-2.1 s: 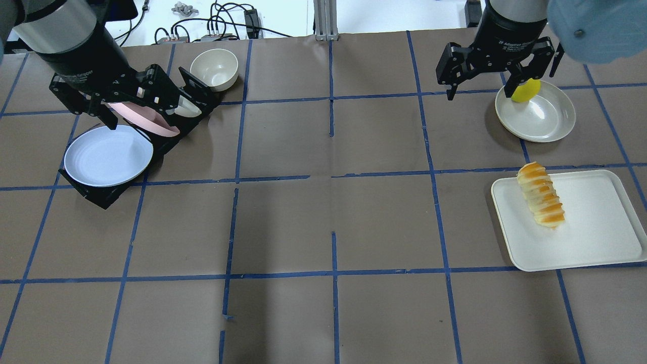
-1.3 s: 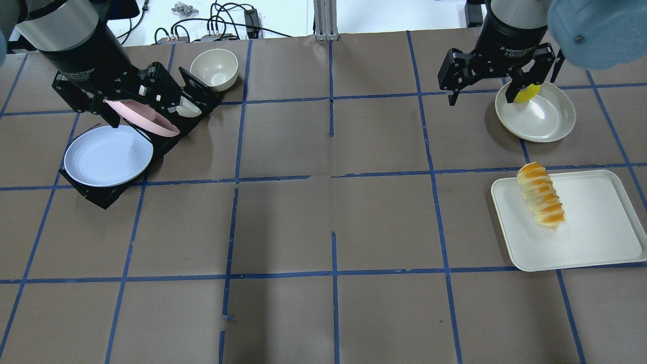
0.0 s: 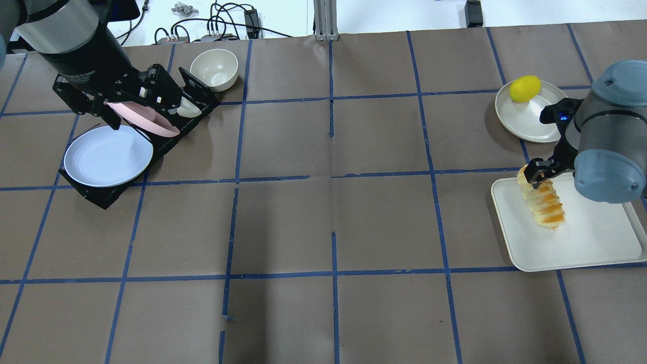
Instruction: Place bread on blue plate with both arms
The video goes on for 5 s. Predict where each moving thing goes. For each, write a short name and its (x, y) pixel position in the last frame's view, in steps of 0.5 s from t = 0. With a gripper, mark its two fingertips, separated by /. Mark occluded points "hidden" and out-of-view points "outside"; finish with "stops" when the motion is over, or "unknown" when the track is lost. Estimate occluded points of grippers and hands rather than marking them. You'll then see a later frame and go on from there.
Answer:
striped bread loaf: (541, 195) (541, 195) (541, 195) (544, 191) (549, 185) (535, 166) (490, 149) (454, 131) (452, 135) (468, 147) (480, 156)
blue plate: (108, 156) (108, 156) (108, 156) (108, 156) (108, 156) (108, 156) (108, 156) (108, 156) (108, 156) (100, 152) (91, 150)
robot's left gripper: (122, 125)/(175, 121) (122, 125)/(175, 121) (122, 125)/(175, 122) (108, 122)/(161, 119) (30, 127)/(78, 123) (2, 142)/(38, 137) (24, 137)/(51, 134) (58, 143)/(80, 139) (73, 152)/(86, 149) (76, 148)/(78, 148) (57, 142)/(58, 142)
robot's right gripper: (536, 183)/(575, 177) (523, 187)/(559, 181) (520, 189)/(554, 183) (526, 188)/(543, 185) (538, 168)/(546, 167) (527, 150)/(536, 148) (478, 133)/(486, 132) (443, 114)/(450, 114) (439, 121)/(447, 120) (455, 135)/(463, 134) (467, 138)/(474, 138)

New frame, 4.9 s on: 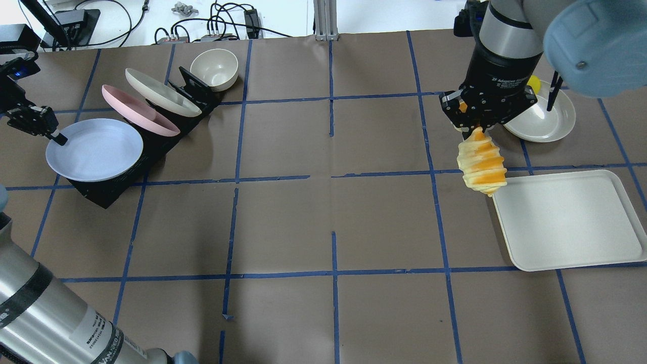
striped bread loaf: (480, 156) (480, 156) (480, 156) (480, 156) (480, 157) (479, 158) (479, 159) (428, 155) (374, 155) (351, 154) (340, 152)
blue plate: (94, 150) (82, 152) (84, 157) (193, 162) (273, 155) (322, 153) (333, 157) stops
robot's left gripper: (63, 143)/(65, 142) (42, 143)/(44, 142) (68, 155)/(69, 154) (155, 150)/(157, 150) (234, 140)/(236, 140) (291, 137)/(294, 138) (295, 135)/(303, 136) (228, 114)/(260, 115) (151, 107)/(194, 108) (123, 96)/(173, 96) (133, 109)/(185, 108)
robot's right gripper: (466, 139)/(474, 138) (467, 138)/(475, 137) (467, 140)/(474, 139) (467, 140)/(474, 140) (467, 141)/(474, 141) (467, 142)/(474, 141) (466, 142)/(473, 142) (425, 138)/(431, 138) (364, 140)/(368, 140) (338, 135)/(342, 136) (336, 138)/(340, 138)

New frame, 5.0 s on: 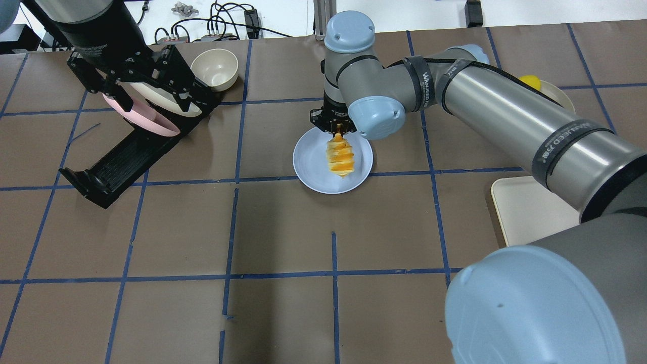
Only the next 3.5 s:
robot's right gripper: (336, 138)/(340, 138) (337, 140)/(341, 140) (325, 144)/(348, 144) (321, 134)/(356, 135) (359, 89)/(398, 87) (417, 66)/(464, 65) (452, 76)/(505, 75) (457, 101)/(511, 99)

